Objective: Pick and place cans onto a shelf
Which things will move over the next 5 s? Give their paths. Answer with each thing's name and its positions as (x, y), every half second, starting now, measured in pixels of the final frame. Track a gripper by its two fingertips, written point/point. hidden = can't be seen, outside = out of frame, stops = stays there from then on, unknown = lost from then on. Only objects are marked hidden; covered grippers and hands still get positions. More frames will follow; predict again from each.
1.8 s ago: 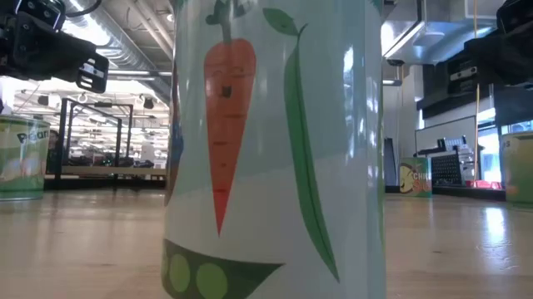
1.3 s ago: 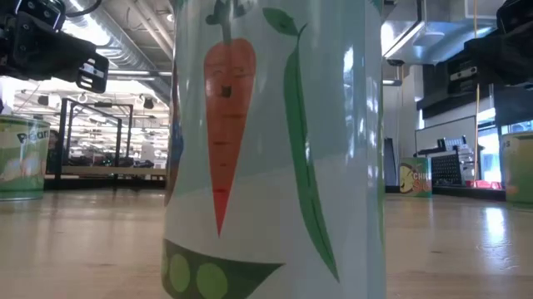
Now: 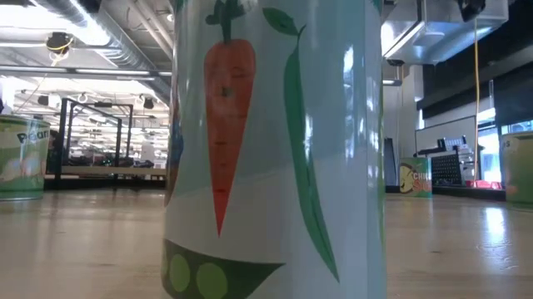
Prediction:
robot's right gripper: outside/(428, 1) outside outside (439, 17)/(440, 18) (359, 63)/(360, 63) (304, 59)/(305, 59) (303, 91)/(304, 92) (308, 132)/(310, 134) (309, 148)/(312, 149) (308, 156)/(310, 157) (304, 148)/(307, 149)

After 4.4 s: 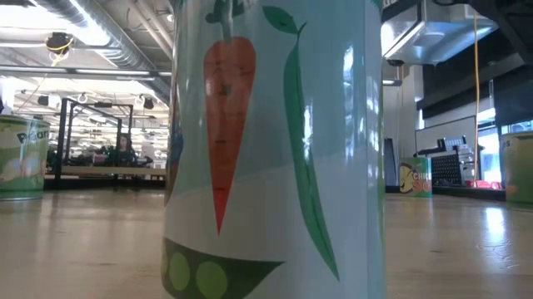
robot's right gripper: (308, 152)/(310, 153) (308, 153)/(310, 154) (305, 150)/(307, 151) (305, 151)/(308, 152) (307, 160)/(309, 160) (309, 160)/(309, 160) (316, 147)/(316, 147) (313, 100)/(313, 100) (304, 66)/(304, 66) (253, 26)/(253, 26) (226, 67)/(226, 67)

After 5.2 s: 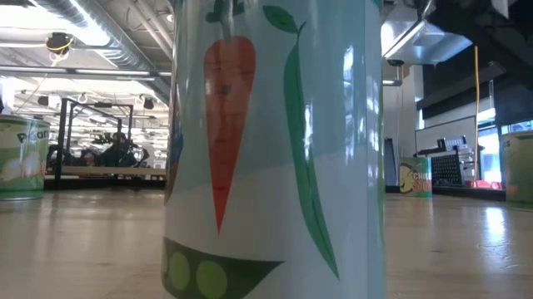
robot's left gripper: outside outside outside outside outside outside (210, 42)/(210, 42) (227, 84)/(226, 82) (239, 116)/(238, 116) (242, 118)/(242, 118) (244, 128)/(243, 128)
robot's right gripper: (220, 93)/(220, 93) (220, 121)/(220, 121) (222, 128)/(223, 128) (221, 118)/(223, 118) (244, 23)/(244, 23) outside outside outside stops

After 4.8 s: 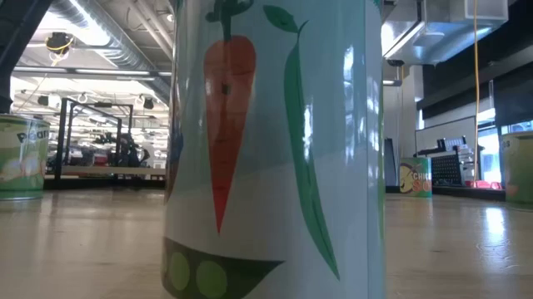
green pear can: hidden hidden hidden (172, 145) (159, 145) (153, 145) (153, 145) (152, 146) (149, 147) stops
robot's left gripper: (247, 118)/(246, 118) (237, 129)/(236, 129) (216, 131)/(215, 132) (190, 132)/(189, 132) (177, 131)/(176, 131) (185, 110)/(184, 110) (159, 133)/(158, 133) (159, 136)/(158, 136) (151, 136)/(151, 137) (150, 136)/(150, 136) (175, 130)/(175, 130)

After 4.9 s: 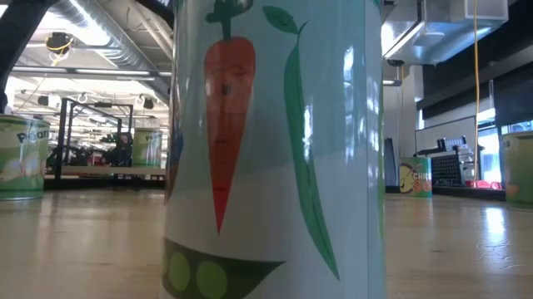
green pear can: (147, 147) (147, 147) (141, 147) (132, 147) stops
robot's left gripper: (178, 129)/(178, 130) (166, 131)/(167, 131) (158, 131)/(158, 131) (149, 130)/(149, 131) (155, 118)/(156, 118) (168, 61)/(168, 60) (134, 13)/(135, 10) (102, 19)/(105, 18) (29, 70)/(32, 70) (10, 107)/(12, 107) (14, 112)/(16, 112)

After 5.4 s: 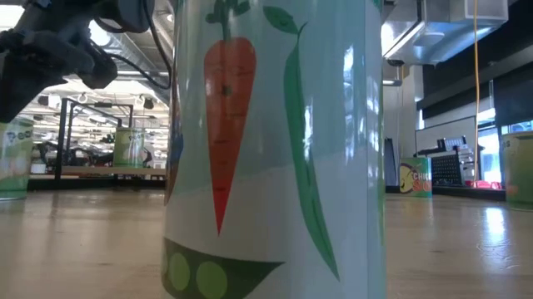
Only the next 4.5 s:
green pear can: (3, 158) (21, 134) (83, 95) (131, 98) (126, 116) (122, 123) (121, 124) (121, 124) (121, 124) (102, 123)
robot's left gripper: outside (13, 102)/(13, 102) (117, 48)/(117, 48) (134, 73)/(134, 73) (132, 97)/(132, 97) (131, 103)/(131, 103) (130, 103)/(130, 103) (130, 103)/(130, 103) (130, 102)/(130, 102) (106, 102)/(106, 102)

